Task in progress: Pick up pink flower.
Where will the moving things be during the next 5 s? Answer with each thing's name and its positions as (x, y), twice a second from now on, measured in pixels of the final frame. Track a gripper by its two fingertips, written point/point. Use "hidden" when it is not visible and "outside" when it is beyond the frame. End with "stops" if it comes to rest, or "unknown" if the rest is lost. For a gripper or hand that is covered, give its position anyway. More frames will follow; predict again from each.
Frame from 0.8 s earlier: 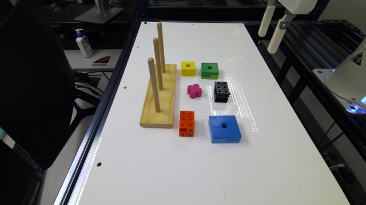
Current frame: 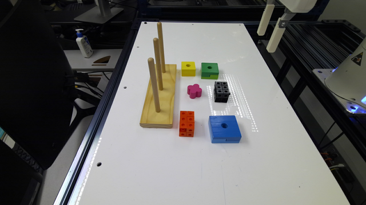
white robot gripper: (271, 51)/(260, 35) (267, 50)/(258, 33) (252, 49)/(244, 32) (238, 51)/(233, 34) (229, 50)/(224, 34) (222, 52)/(218, 35) (218, 56)/(214, 38) (214, 59)/(210, 40) (212, 67)/(209, 48) (210, 76)/(207, 56) (205, 84)/(203, 65)

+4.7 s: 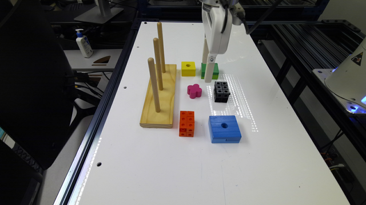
white robot gripper: (208, 82)/(205, 63) (204, 85)/(201, 66) (200, 88)/(198, 69) (197, 92)/(195, 72) (197, 97)/(195, 78) (196, 101)/(194, 83) (195, 104)/(193, 85) (195, 105)/(193, 86) (194, 105)/(193, 88) (194, 102)/(194, 90) (194, 101)/(194, 91)

